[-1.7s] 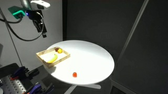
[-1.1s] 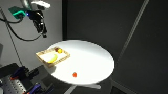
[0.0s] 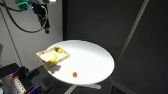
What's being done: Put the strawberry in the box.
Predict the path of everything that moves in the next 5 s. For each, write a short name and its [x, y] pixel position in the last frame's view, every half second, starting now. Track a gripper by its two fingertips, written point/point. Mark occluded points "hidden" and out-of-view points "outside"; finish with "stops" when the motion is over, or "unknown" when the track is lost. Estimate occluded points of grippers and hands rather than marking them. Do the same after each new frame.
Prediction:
gripper: [47, 33]/[44, 29] [53, 34]/[49, 30] [58, 38]/[54, 34] [64, 43]/[60, 39] [68, 47]/[63, 43] [72, 52]/[67, 47] [73, 56]/[68, 51] [73, 58]/[69, 54] [73, 58]/[69, 54] [73, 60]/[68, 55] [73, 63]/[69, 58]

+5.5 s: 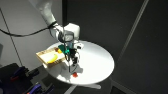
gripper: [74, 66]/[69, 61] [75, 69]/[70, 63] [75, 71]/[71, 66] [75, 73]/[71, 68] [77, 73]/[72, 68] [78, 74]/[73, 69] [78, 75]/[73, 70] [78, 76]/[74, 71] [78, 77]/[74, 71] [77, 76]/[75, 73] [78, 75]/[76, 72]

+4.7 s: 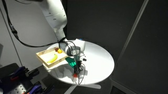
red strawberry: [75, 75] [76, 73] [76, 68] [72, 63] [67, 59] [63, 56] [61, 55] [61, 55] stops
gripper: [78, 76]/[75, 73] [79, 74]/[76, 71] [78, 69]/[75, 66] [75, 64]/[72, 62] [69, 59]/[66, 58] [65, 57]/[62, 55] [63, 56]/[60, 54] [62, 55]/[60, 54] [63, 54]/[60, 53] stops

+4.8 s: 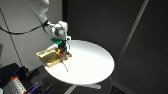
red strawberry: [61, 54] [61, 53] [59, 52] [57, 51] [54, 50] [53, 52] [52, 53] [50, 55] [51, 55] [49, 54] [51, 54]
gripper: [63, 54]/[61, 52] [63, 54]/[61, 52] [61, 52]/[59, 51] [59, 51]/[56, 50] [56, 50]/[53, 49] [53, 50]/[50, 49] [53, 51]/[49, 49] [54, 51]/[49, 49] [55, 51]/[51, 48] [54, 50]/[50, 47] [53, 48]/[49, 46]

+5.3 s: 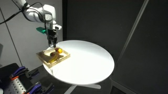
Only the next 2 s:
gripper: [54, 47]/[50, 45] [56, 44]/[52, 41] [53, 40]/[50, 37] [51, 38]/[47, 35] [51, 37]/[46, 34]

